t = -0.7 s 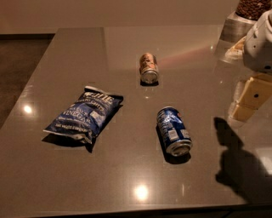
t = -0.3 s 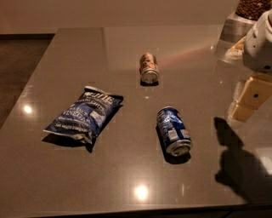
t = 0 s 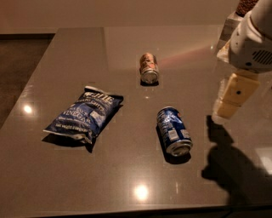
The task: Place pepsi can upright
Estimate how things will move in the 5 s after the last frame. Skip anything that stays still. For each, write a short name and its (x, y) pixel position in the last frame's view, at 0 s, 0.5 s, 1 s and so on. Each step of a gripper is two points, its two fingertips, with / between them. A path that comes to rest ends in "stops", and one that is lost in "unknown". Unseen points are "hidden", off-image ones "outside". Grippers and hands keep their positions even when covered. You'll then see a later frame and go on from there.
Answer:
blue pepsi can: (174, 131) (174, 131) (174, 131) (174, 131) (174, 131) (174, 131) (176, 124) (181, 110) (184, 95) (184, 85) (184, 82)
robot gripper: (216, 121)/(218, 57) (181, 117)/(200, 62) (160, 116)/(194, 73) (144, 117)/(195, 86) (141, 122)/(200, 100) (148, 128)/(201, 112) (158, 123)/(193, 110) (165, 110)/(190, 99) (166, 95)/(188, 85) (165, 84)/(184, 74) (166, 80)/(185, 69)

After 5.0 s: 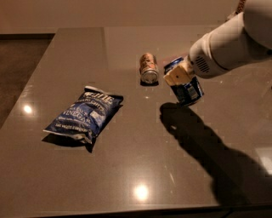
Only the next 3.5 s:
blue pepsi can: (184, 82) (187, 87) (188, 89) (191, 91) (193, 93) (191, 96) (165, 100) (139, 103)
robot gripper: (166, 80)/(185, 69) (170, 83)/(190, 68) (174, 84)/(195, 69) (179, 86)/(200, 71) (180, 93)/(201, 74) (177, 103)/(198, 78) (174, 114)/(207, 74) (172, 122)/(216, 68)

